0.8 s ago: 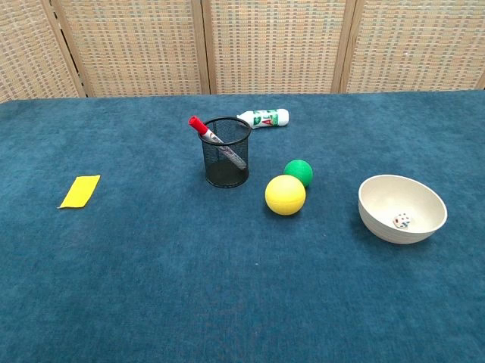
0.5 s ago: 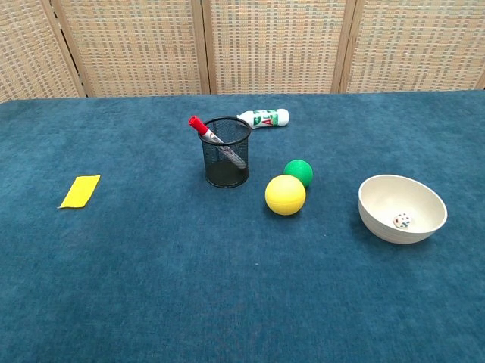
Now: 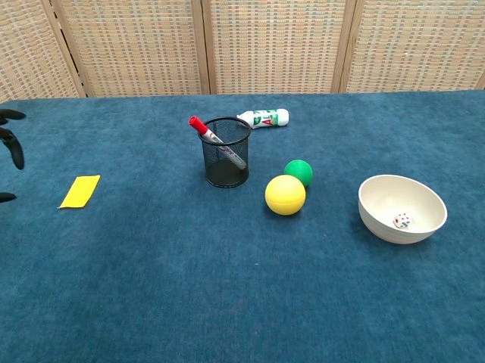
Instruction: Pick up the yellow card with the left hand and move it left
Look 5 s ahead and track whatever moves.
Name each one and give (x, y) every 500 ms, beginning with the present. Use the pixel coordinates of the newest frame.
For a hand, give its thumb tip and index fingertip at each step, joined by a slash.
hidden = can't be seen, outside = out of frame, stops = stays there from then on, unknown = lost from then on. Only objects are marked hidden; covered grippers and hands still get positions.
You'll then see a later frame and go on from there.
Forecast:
yellow card: (80, 191) (80, 191) (80, 191) (80, 191) (81, 191) (81, 191) (81, 190) (79, 185) (71, 139) (66, 106) hidden
left robot hand: (15, 197)/(20, 167) (55, 203)/(58, 182) (62, 208)/(65, 188) (65, 210)/(67, 191) (70, 207)/(70, 192) (70, 206)/(70, 197) (70, 203)/(70, 197) (69, 187)/(68, 182) (60, 129)/(60, 119) (53, 90)/(55, 77) outside

